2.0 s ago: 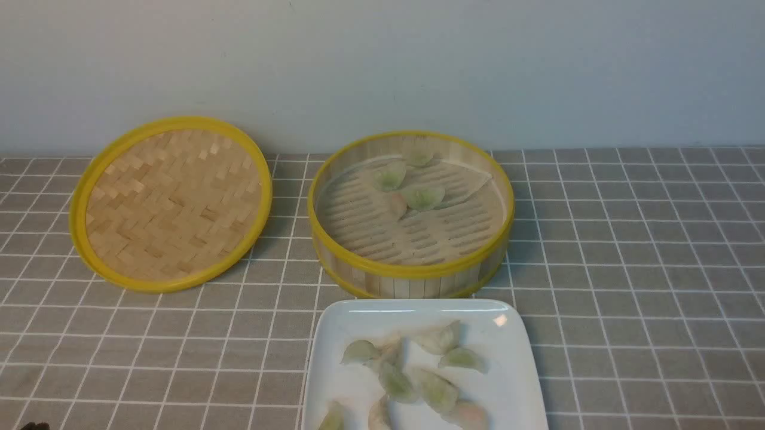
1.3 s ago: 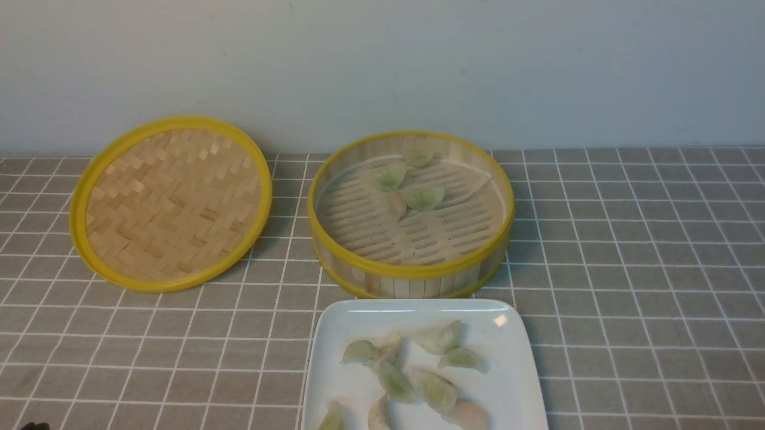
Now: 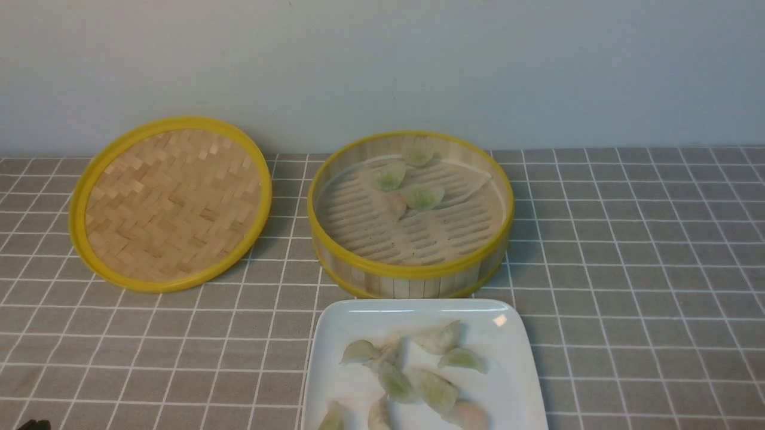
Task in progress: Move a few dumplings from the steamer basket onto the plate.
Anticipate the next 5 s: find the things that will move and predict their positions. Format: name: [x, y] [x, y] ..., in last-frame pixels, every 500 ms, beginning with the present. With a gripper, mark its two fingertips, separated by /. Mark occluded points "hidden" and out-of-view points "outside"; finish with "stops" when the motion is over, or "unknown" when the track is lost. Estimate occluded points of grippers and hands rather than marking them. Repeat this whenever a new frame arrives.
pink dumpling: [396, 204] [396, 204] [396, 204] [396, 204] [396, 204] [396, 204] [396, 204] [396, 204] hidden [380, 117] hidden
robot's left gripper: outside [38, 379]/[38, 379] outside [153, 234]/[153, 234] [311, 226]/[311, 226] [387, 174]/[387, 174] [392, 188]/[394, 190] [386, 194]/[405, 209] [381, 199]/[397, 213] [367, 71]/[389, 85] [359, 282]/[384, 301]
robot's right gripper: outside outside outside outside [716, 205]/[716, 205] [721, 201]/[721, 201] [720, 201]/[721, 201] [717, 200]/[717, 200] stops

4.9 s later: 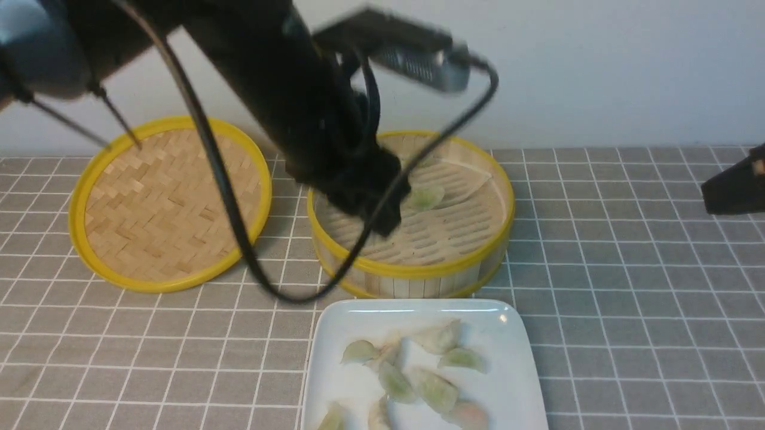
pale green dumpling: [423, 197] [423, 197] [423, 197] [423, 197] [423, 197] [428, 174] [435, 144] [439, 259] [444, 427] [463, 427] [471, 428]
robot's left gripper: [360, 194]/[386, 211] [356, 405]/[378, 428] [359, 360]/[394, 389] [243, 233]/[243, 233] [75, 194]/[75, 194] [55, 188]/[55, 188] [78, 237]/[78, 237] [79, 241]/[79, 241] [99, 299]/[99, 299] [102, 297]/[102, 297] [158, 201]/[158, 201]
robot's right gripper: [714, 199]/[714, 199] [712, 199]/[712, 199] [669, 125]/[670, 125] [501, 125]/[505, 125] [418, 187]/[445, 176] [415, 202]/[431, 194] [430, 130]/[441, 126] [473, 263]/[485, 258] [442, 424]/[456, 415] [444, 406]/[467, 391] [698, 139]/[698, 139]

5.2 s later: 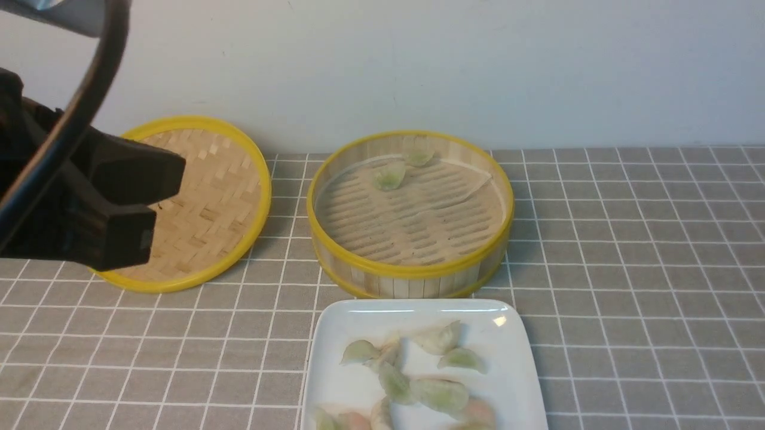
robot's left gripper: [170, 172]/[170, 172] [185, 132]/[185, 132] [1, 145]/[1, 145] outside outside [33, 398]/[33, 398] outside stops

